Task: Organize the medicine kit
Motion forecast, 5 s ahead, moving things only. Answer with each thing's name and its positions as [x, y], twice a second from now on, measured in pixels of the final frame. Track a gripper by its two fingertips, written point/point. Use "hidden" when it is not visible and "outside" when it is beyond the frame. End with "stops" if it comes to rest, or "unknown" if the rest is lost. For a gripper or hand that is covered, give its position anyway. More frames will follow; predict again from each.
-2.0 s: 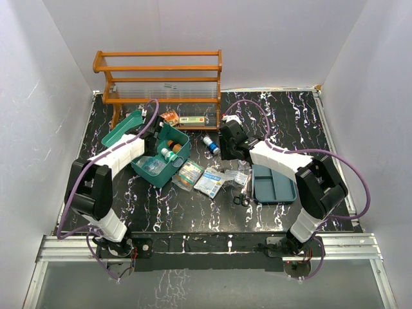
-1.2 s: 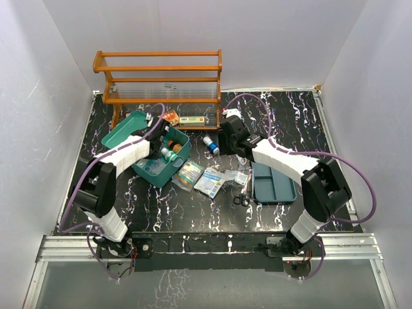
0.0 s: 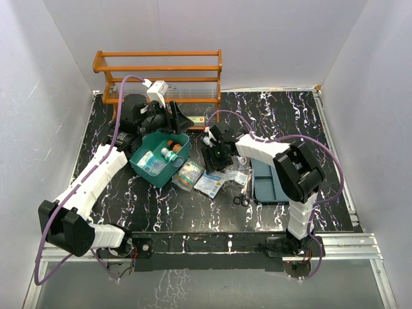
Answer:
white and blue packet: [210, 182] [210, 184] [210, 154] [205, 122] [200, 97] [196, 93] [181, 105] [158, 141] [156, 156] [153, 162] [152, 165]
robot's left gripper: [183, 121]/[193, 122] [183, 121]/[193, 122] [183, 122]/[195, 122] [180, 111]/[194, 108] [185, 103]/[193, 100] [188, 98]/[190, 98] [169, 112]/[171, 112] [150, 143]/[153, 144] [150, 158]/[153, 159] [150, 165]/[152, 167] [140, 157]/[153, 163]
robot's right gripper: [208, 173]/[218, 170] [212, 177]/[213, 176] [214, 147]/[215, 147] [210, 105]/[211, 105] [211, 86]/[212, 87] [206, 88]/[208, 89] [215, 104]/[225, 108] [217, 117]/[228, 121] [222, 122]/[233, 124] [221, 126]/[232, 129] [220, 122]/[231, 124]

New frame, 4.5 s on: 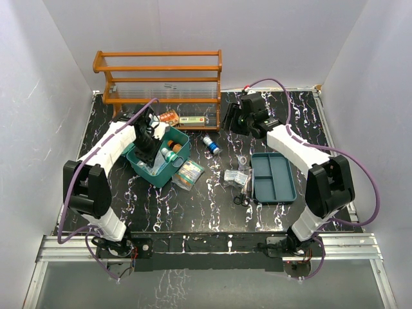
white and blue packet: [153, 162] [152, 165] [152, 165] [152, 165] [152, 165] [152, 164] [152, 164] [152, 164] [153, 166] [156, 168] [159, 169]
clear bag of colourful bandages: [188, 174] [188, 174] [188, 174] [188, 174] [188, 174] [188, 174] [188, 174] [188, 175] [190, 176] [199, 171] [210, 152]
robot's left gripper: [150, 165]/[152, 167] [140, 157]/[153, 162] [148, 156]/[156, 159] [149, 166]/[155, 167] [145, 163]/[150, 164] [147, 150]/[156, 152] [162, 153]/[177, 153] [163, 165]/[174, 165] [167, 168]/[172, 168] [173, 169]/[178, 169] [174, 157]/[182, 155]
robot's right gripper: [221, 126]/[232, 129] [220, 122]/[231, 124] [221, 123]/[232, 125] [224, 131]/[235, 132] [227, 133]/[238, 135] [223, 135]/[236, 136] [201, 159]/[213, 158] [196, 165]/[206, 164] [198, 169]/[202, 168] [212, 166]/[213, 166] [220, 150]/[222, 150]

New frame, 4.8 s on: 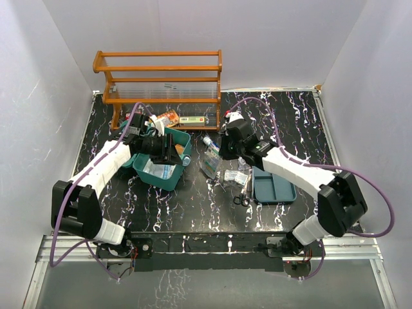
clear bag of colourful bandages: [210, 162] [209, 133] [198, 127] [185, 127] [182, 129] [172, 135] [164, 150] [164, 162] [164, 164] stops
robot's left gripper: [174, 163]/[182, 162] [171, 137]/[185, 137] [178, 110]/[189, 118] [186, 125]/[190, 127] [183, 123]/[185, 124] [172, 127]/[175, 128] [162, 146]/[166, 146] [165, 164]/[169, 164] [165, 168]/[171, 167] [151, 161]/[165, 160] [157, 165]/[168, 164]
robot's right gripper: [220, 153]/[221, 153] [219, 129]/[221, 129] [204, 113]/[206, 112] [197, 115]/[198, 114] [198, 117]/[199, 116] [201, 129]/[214, 121] [207, 141]/[221, 135] [213, 146]/[227, 141] [212, 147]/[226, 142] [213, 148]/[226, 143] [214, 150]/[228, 145]

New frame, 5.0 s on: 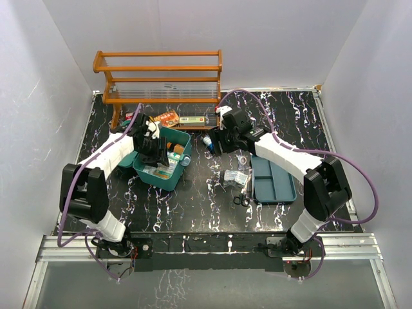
small clear bag of wipes: [236, 178] [236, 178] [236, 178] [236, 178] [236, 178] [236, 178] [225, 164] [211, 154] [204, 152] [200, 152] [198, 149]
robot's left gripper: [157, 166]/[169, 165] [158, 176]/[170, 177] [157, 160]/[172, 163] [156, 146]/[171, 147] [161, 141]/[176, 140] [165, 143]/[179, 141] [176, 145]/[191, 144] [188, 142]/[200, 139] [195, 150]/[203, 143] [196, 154]/[201, 151] [195, 155]/[196, 154]
robot's right gripper: [214, 151]/[228, 146] [217, 153]/[230, 148] [220, 151]/[234, 146] [228, 160]/[243, 159] [233, 176]/[242, 176] [234, 177]/[237, 177] [226, 166]/[227, 166] [210, 152]/[211, 151] [204, 151]/[205, 149] [203, 152]/[204, 151] [201, 151]/[206, 146]

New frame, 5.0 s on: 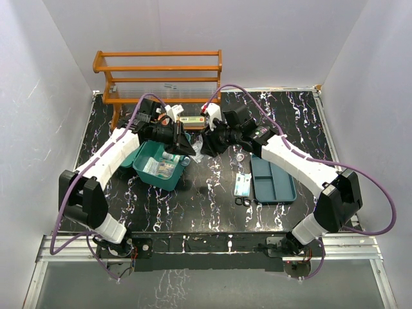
small clear bag of wipes: [198, 149] [178, 141] [167, 147] [165, 160] [164, 165] [164, 168] [164, 168] stops
robot's left gripper: [194, 154]/[196, 154] [172, 146]/[174, 146] [158, 151]/[160, 151] [162, 164]/[164, 164] [162, 175]/[168, 174] [152, 171]/[165, 170] [155, 166]/[161, 165] [160, 176]/[166, 175] [160, 178]/[169, 177] [154, 159]/[167, 158] [153, 135]/[168, 133]
robot's right gripper: [201, 151]/[206, 146] [200, 140]/[215, 131] [200, 137]/[216, 131] [197, 145]/[213, 139] [195, 149]/[211, 143] [194, 148]/[210, 142] [194, 148]/[209, 142] [194, 149]/[209, 143] [194, 149]/[209, 144] [211, 144]/[229, 142] [235, 169]/[249, 169]

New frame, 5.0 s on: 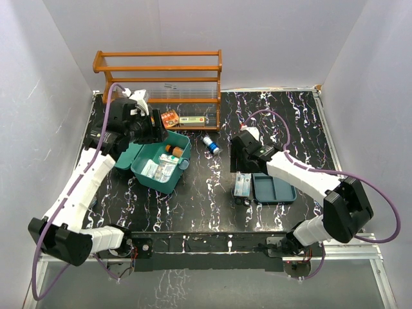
white roll with blue label: [211, 145] [211, 145] [211, 145] hidden [207, 142] [194, 113] [189, 120] [187, 127] [188, 128] [176, 133] [163, 143]
robot's left gripper: [153, 135]/[168, 134] [156, 132]/[171, 130] [159, 130]/[174, 127] [162, 128]/[177, 124] [166, 128]/[181, 122] [177, 125]/[190, 118] [181, 126]/[189, 120] [187, 128]/[191, 125] [190, 128]/[192, 127] [179, 125]/[183, 125] [157, 144]/[161, 144]
robot's right gripper: [235, 169]/[249, 169] [233, 175]/[247, 174] [213, 155]/[227, 152] [211, 151]/[220, 148] [211, 152]/[216, 151] [195, 123]/[200, 123] [189, 131]/[193, 131] [188, 138]/[191, 137] [187, 140]/[191, 140] [195, 140]/[206, 138] [200, 146]/[214, 145]

